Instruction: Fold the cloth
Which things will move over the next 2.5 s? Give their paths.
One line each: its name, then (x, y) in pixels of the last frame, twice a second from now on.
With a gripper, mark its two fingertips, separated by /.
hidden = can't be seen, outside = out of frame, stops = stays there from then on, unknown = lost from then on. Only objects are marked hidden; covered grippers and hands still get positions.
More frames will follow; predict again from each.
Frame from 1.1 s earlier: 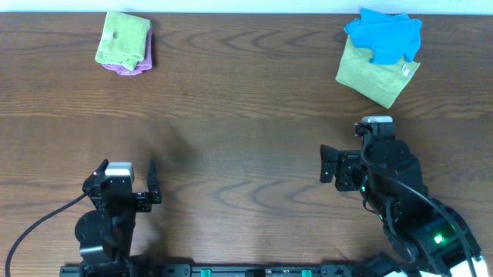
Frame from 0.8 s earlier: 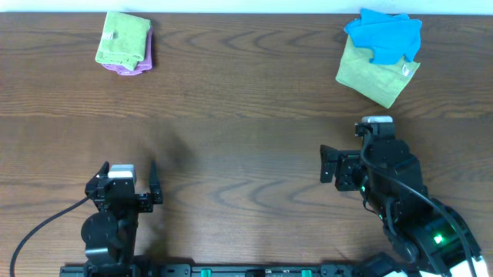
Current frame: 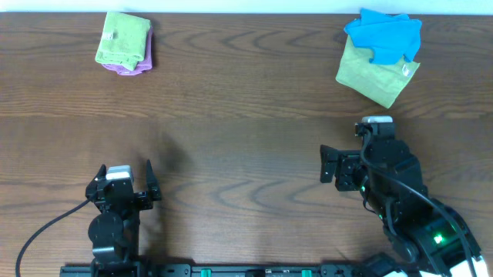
robot's right gripper: (322, 147)/(367, 146) (322, 147)/(367, 146) (333, 143)/(380, 139) (345, 175)/(390, 157) (326, 188)/(362, 166) (324, 189)/(361, 168)

